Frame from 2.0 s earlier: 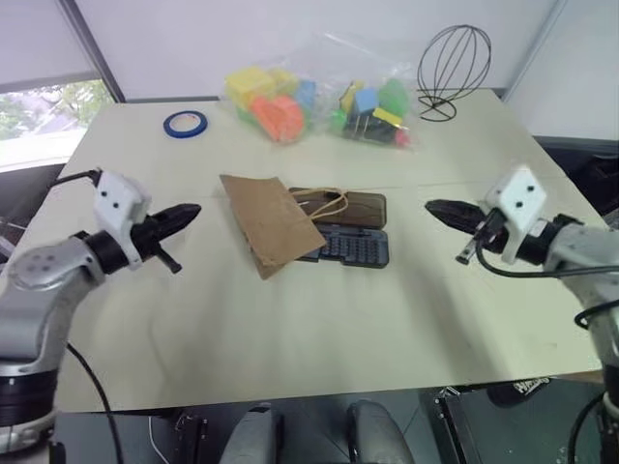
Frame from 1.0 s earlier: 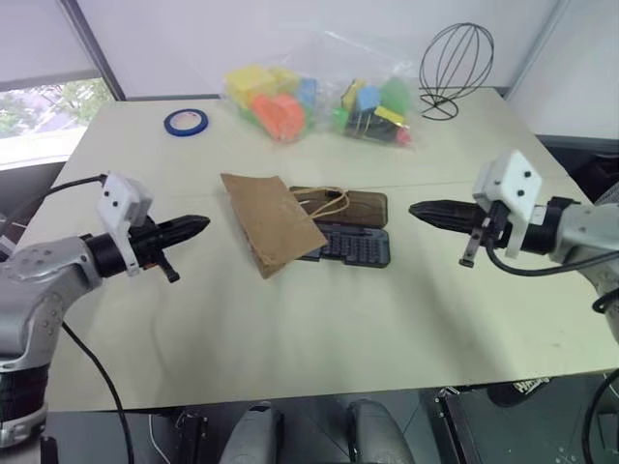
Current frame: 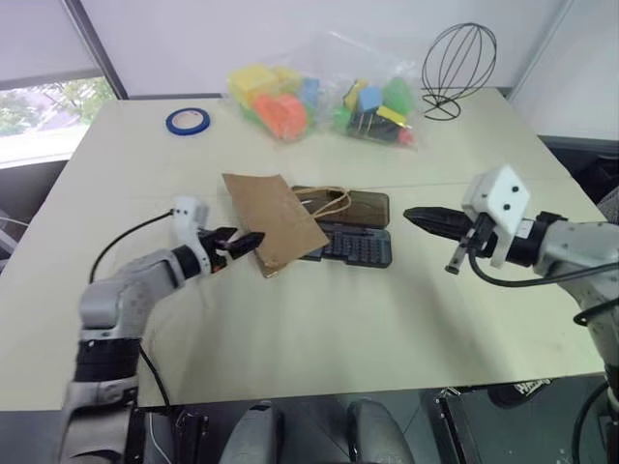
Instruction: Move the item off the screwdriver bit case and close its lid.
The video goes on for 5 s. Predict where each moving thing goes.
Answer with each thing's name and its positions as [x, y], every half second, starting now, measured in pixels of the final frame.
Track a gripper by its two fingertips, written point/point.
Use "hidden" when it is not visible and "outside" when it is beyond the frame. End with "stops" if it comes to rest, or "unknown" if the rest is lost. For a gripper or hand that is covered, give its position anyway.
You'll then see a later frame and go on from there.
brown paper bag: [275, 221] [281, 217] [216, 213] [92, 242] [81, 247] [77, 249] [73, 250] [70, 251] [64, 255] [58, 259] [58, 259]
left gripper: [244, 230]/[265, 234] [272, 224]/[279, 220] [209, 220]/[213, 217] [82, 250]/[85, 246] [85, 246]/[91, 240] [122, 236]/[138, 236] [180, 222]/[204, 230] [238, 208]/[269, 223] [235, 206]/[267, 221] [231, 206]/[264, 219] [221, 193]/[255, 206]
right gripper: [404, 212]/[404, 215] [403, 215]/[403, 218] [403, 216]/[403, 218] [389, 221]/[389, 224] [385, 224]/[385, 227] [385, 206]/[377, 215] [384, 182]/[368, 199] [384, 159]/[358, 183] [369, 162]/[358, 189] [358, 172]/[361, 197] [364, 174]/[367, 202]

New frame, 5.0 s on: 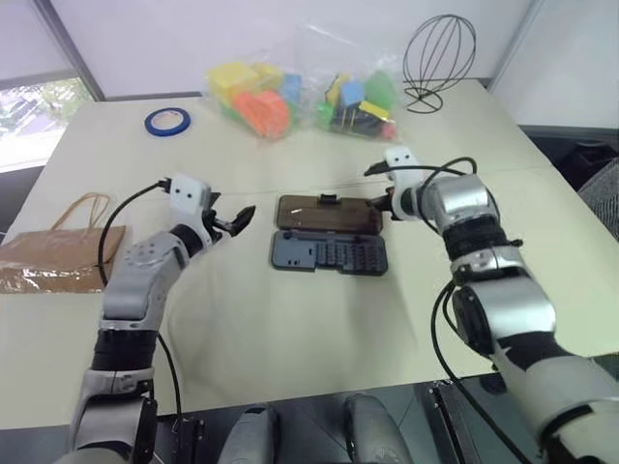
screwdriver bit case: [329, 235] [318, 278] stops
left gripper: [221, 193]/[255, 206] [222, 195]/[256, 208] [224, 195]/[257, 208] [231, 197]/[263, 213] [255, 227]/[280, 252] [276, 253]/[291, 277] [285, 303]/[285, 306] [283, 313]/[283, 316] [284, 313]/[284, 316] [285, 312]/[285, 315] [280, 306]/[280, 309]
right gripper: [364, 174]/[367, 202] [350, 208]/[354, 236] [348, 209]/[347, 236] [353, 208]/[344, 236] [364, 185]/[340, 216] [373, 166]/[338, 201] [374, 166]/[339, 201] [369, 188]/[345, 217] [358, 204]/[339, 232] [349, 217]/[333, 245] [340, 230]/[336, 237]

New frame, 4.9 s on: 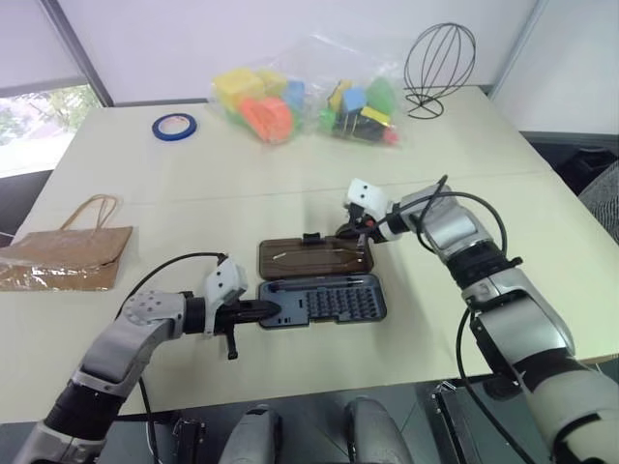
screwdriver bit case: [319, 281] [321, 282] [321, 282] [317, 279] [317, 277] [315, 264] [311, 264] [314, 267] [316, 272] [318, 280] [325, 293]
left gripper: [280, 307]/[280, 310] [280, 303]/[280, 305] [279, 301]/[279, 304] [279, 298]/[279, 301] [281, 293]/[281, 296] [281, 270]/[282, 272] [253, 222]/[254, 224] [263, 228]/[264, 230] [272, 234]/[273, 237] [271, 250]/[272, 254] [274, 284]/[274, 288]
right gripper: [339, 230]/[336, 237] [341, 232]/[338, 238] [343, 228]/[337, 245] [344, 238]/[341, 244] [344, 236]/[343, 241] [344, 221]/[343, 226] [337, 219]/[338, 224] [334, 221]/[335, 226] [353, 199]/[352, 235] [409, 172]/[392, 220] [393, 193]/[371, 230]

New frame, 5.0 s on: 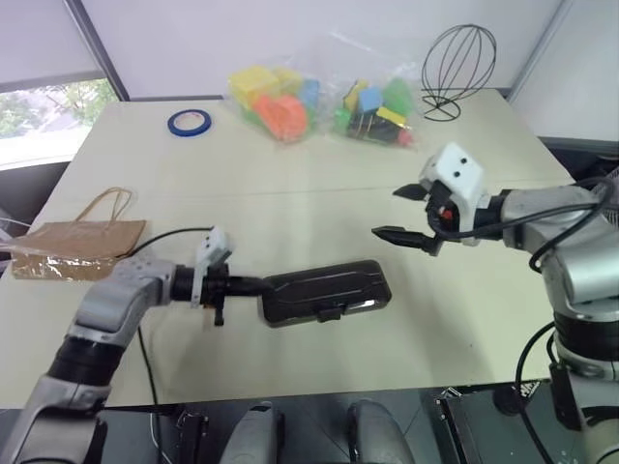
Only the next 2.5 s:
left gripper: [274, 284]/[274, 288] [295, 275]/[295, 278] [316, 265]/[316, 269] [324, 261]/[324, 265] [321, 262]/[321, 265] [319, 262]/[319, 266]
right gripper: [393, 193]/[371, 230] [361, 244]/[349, 267] [330, 295]/[327, 304] [315, 319]/[316, 322] [316, 316]/[317, 320] [317, 312]/[318, 316]

